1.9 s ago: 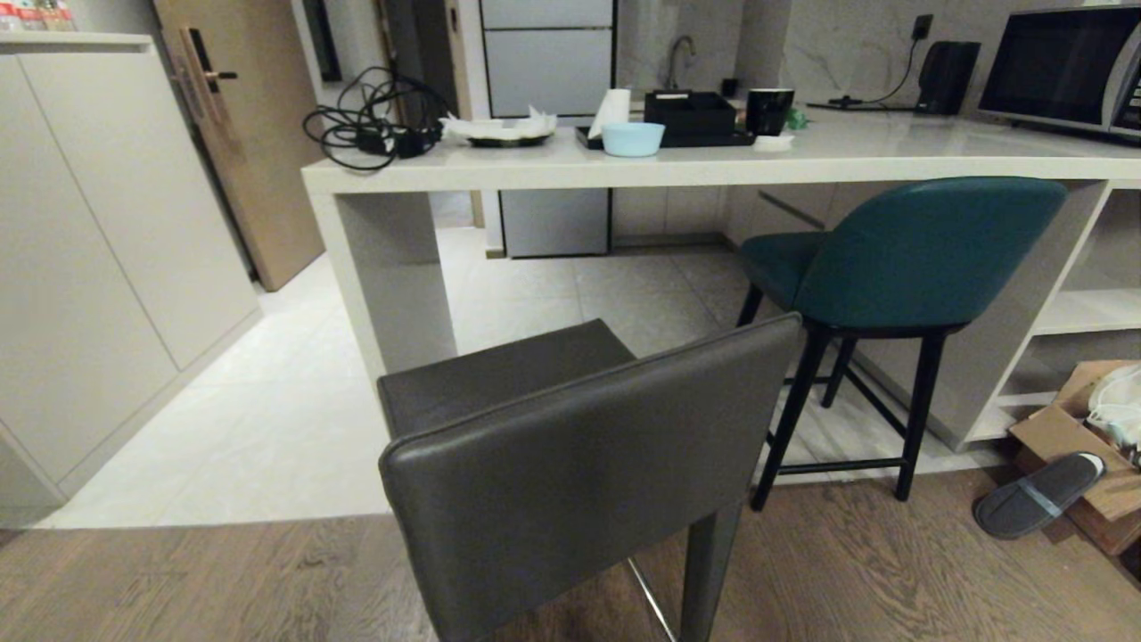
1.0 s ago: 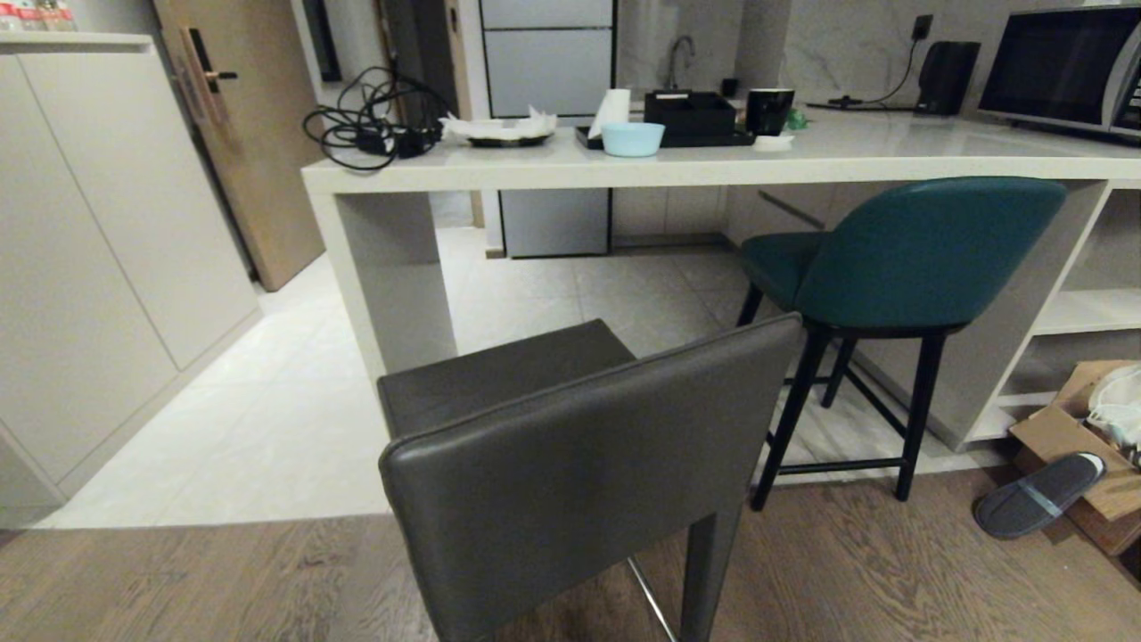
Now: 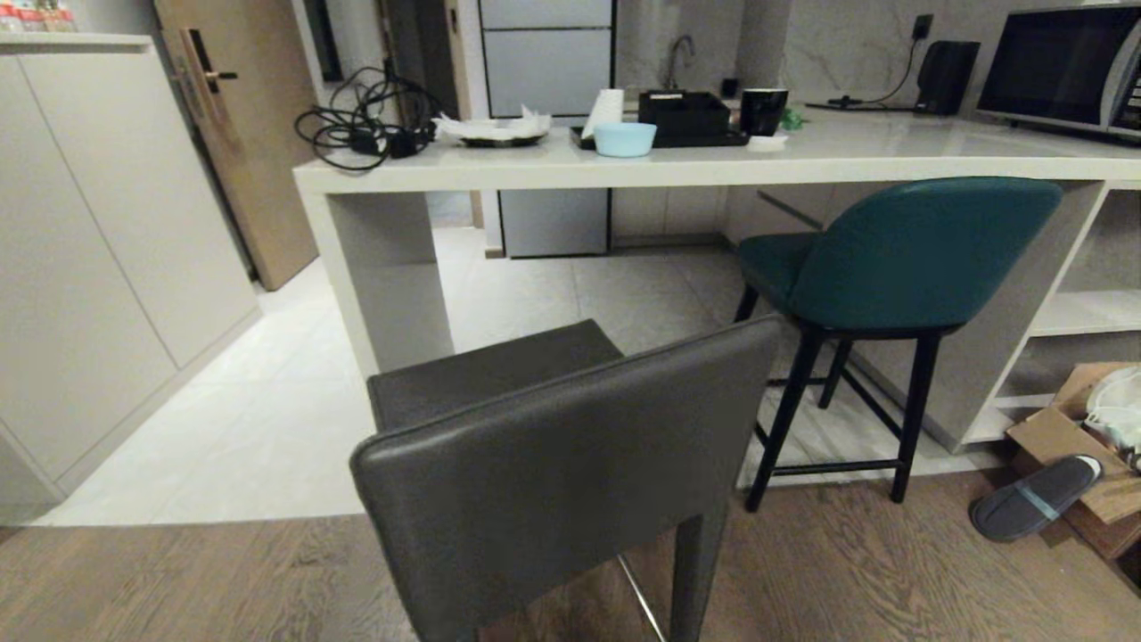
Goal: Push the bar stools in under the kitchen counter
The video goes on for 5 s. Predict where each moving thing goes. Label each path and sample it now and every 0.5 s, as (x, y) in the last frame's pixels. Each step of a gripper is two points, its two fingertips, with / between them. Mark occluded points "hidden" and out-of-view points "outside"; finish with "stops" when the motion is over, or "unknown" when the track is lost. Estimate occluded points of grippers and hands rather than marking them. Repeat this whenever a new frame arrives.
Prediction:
teal bar stool: (881, 307) (836, 308) (793, 309) (750, 309) (708, 309) (659, 310) (611, 310) (571, 310) (572, 310) (577, 334) (580, 365)

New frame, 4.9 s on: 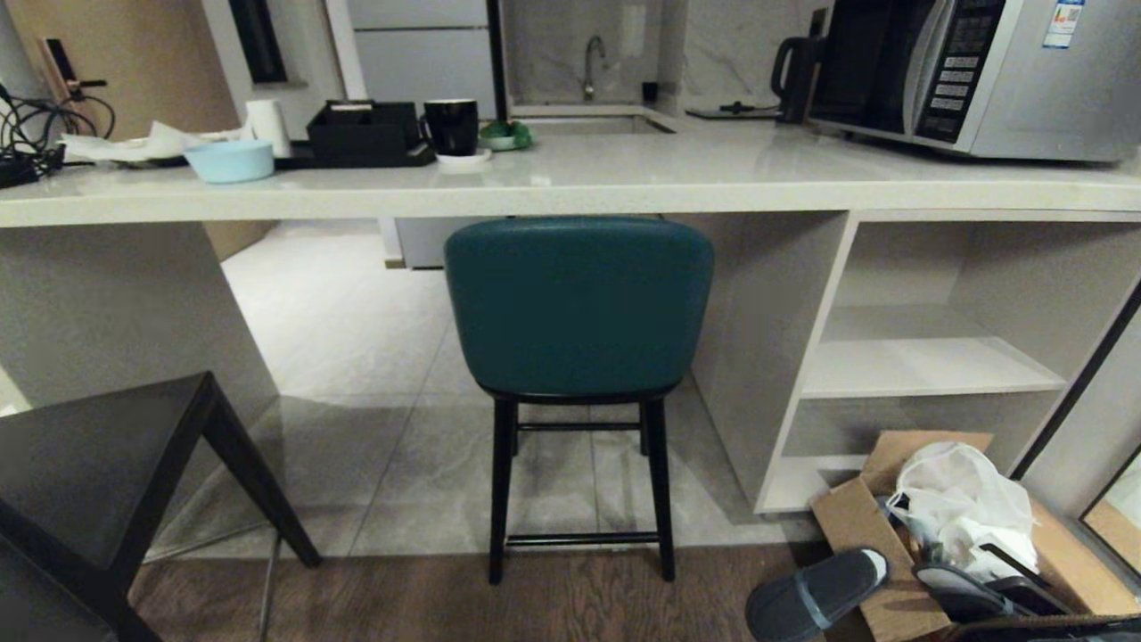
teal bar stool: (579, 360) (584, 399) (589, 436) (590, 446) stops

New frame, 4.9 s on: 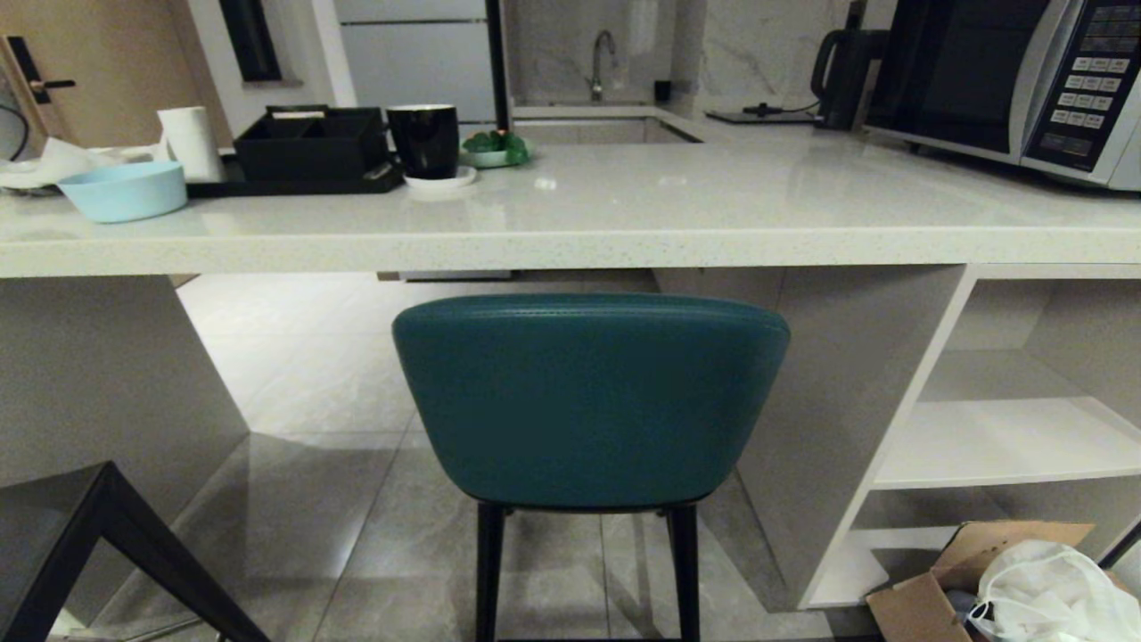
robot's left gripper: outside outside outside outside (21, 618)/(25, 619) (170, 453)/(174, 454) (280, 438)/(283, 438) (311, 434)/(314, 434) (321, 428)/(325, 428) (303, 434)/(354, 433) (312, 385)/(378, 388)
robot's right gripper: outside outside outside outside outside (1098, 490)/(1100, 489) (961, 450)/(962, 450) (878, 437)/(880, 437) (848, 436)/(850, 436) (819, 426)/(859, 427) (786, 396)/(842, 396)

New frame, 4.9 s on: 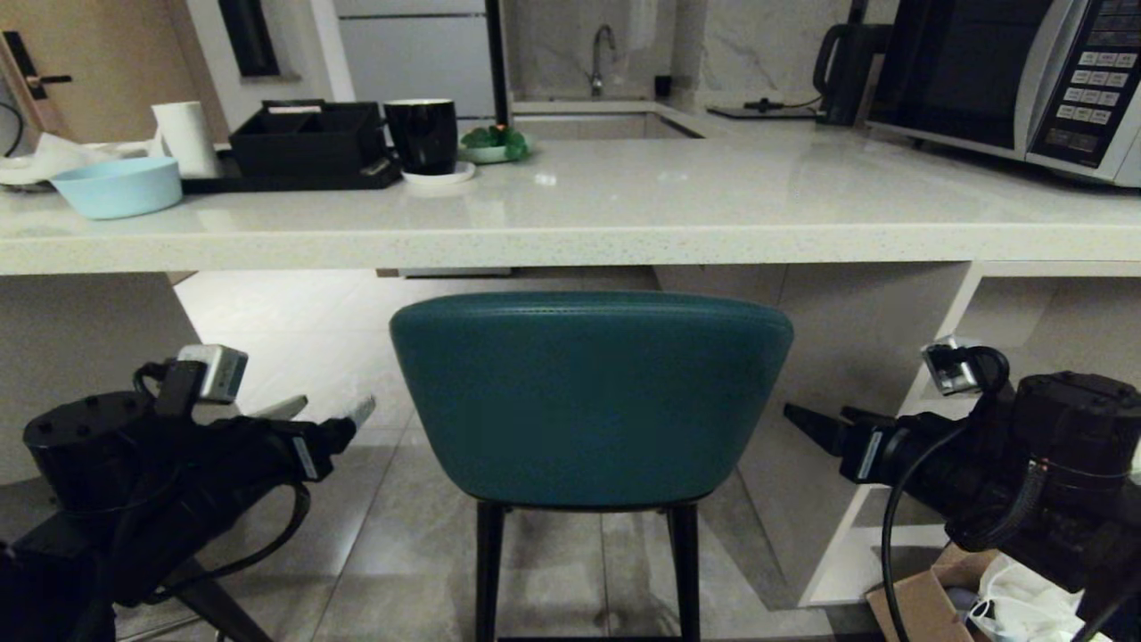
robot's left gripper: (309, 390)/(374, 391) (341, 405)/(398, 418) (344, 401)/(401, 418) (357, 375)/(411, 396) (349, 385)/(403, 406) (310, 385)/(377, 395) (325, 377)/(366, 382) (362, 343)/(364, 343) (410, 344)/(413, 344) (433, 368)/(435, 369) (435, 379)/(437, 380)
robot's right gripper: (789, 399)/(845, 400) (793, 402)/(838, 389) (792, 413)/(830, 390) (782, 394)/(816, 361) (785, 386)/(819, 355) (802, 372)/(856, 357) (819, 362)/(860, 355) (822, 337)/(823, 337) (753, 335)/(754, 335) (729, 339)/(730, 339) (729, 354)/(731, 354)

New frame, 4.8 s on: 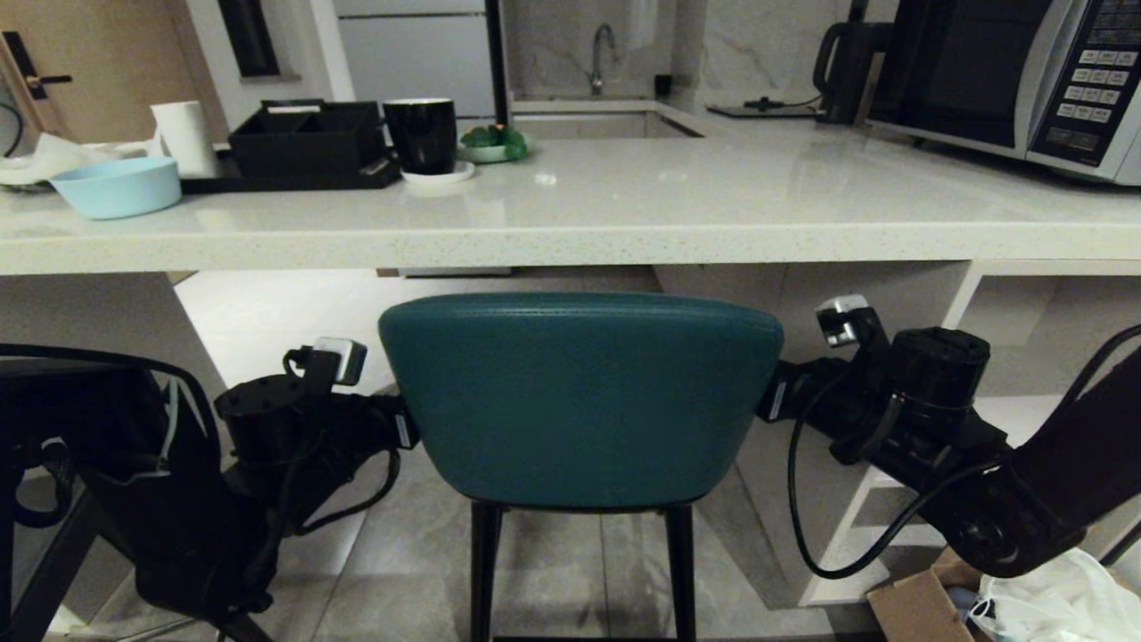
robot's left gripper: (435, 379)/(438, 380) (396, 376)/(398, 376) (368, 343)/(370, 343) (398, 313)/(400, 313) (431, 322)/(433, 322) (432, 353)/(434, 353) (432, 356)/(434, 356) (435, 357)/(437, 357) (437, 353)/(439, 353) (436, 348)/(438, 348) (426, 330)/(428, 331)
robot's right gripper: (726, 350)/(727, 349) (762, 349)/(763, 348) (768, 328)/(769, 328) (739, 318)/(740, 318) (725, 319)/(727, 319) (725, 322)/(726, 321) (723, 327)/(724, 327) (718, 328)/(719, 328) (716, 327)/(718, 327) (714, 323)/(715, 323) (705, 324)/(706, 323)

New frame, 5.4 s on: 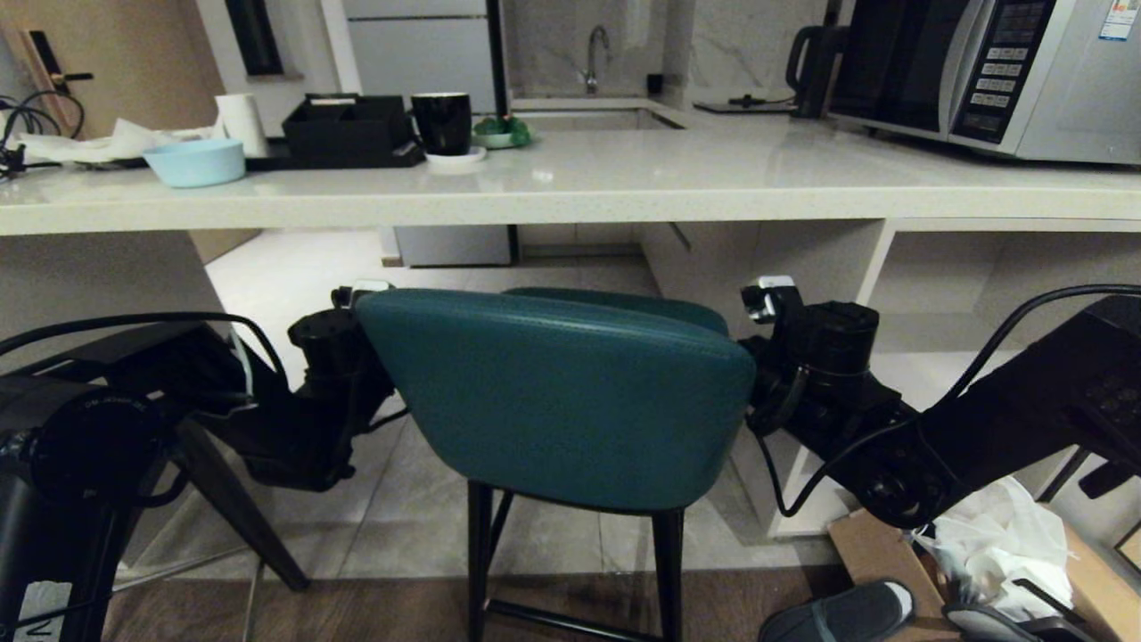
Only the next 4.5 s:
teal bar stool: (563, 440) (579, 459) (595, 477) (609, 495) (601, 505) (590, 505) stops
robot's left gripper: (428, 310)/(430, 310) (440, 311)/(442, 311) (459, 338)/(462, 338) (452, 355)/(454, 356) (437, 369)/(439, 369) (424, 356)/(426, 356) (424, 368)/(426, 368) (425, 377)/(427, 377) (428, 381)/(431, 381) (435, 386)/(438, 387)
robot's right gripper: (691, 326)/(692, 326) (685, 329)/(687, 329) (717, 332)/(718, 332) (717, 339)/(718, 339) (709, 343)/(710, 343) (710, 354)/(711, 354) stops

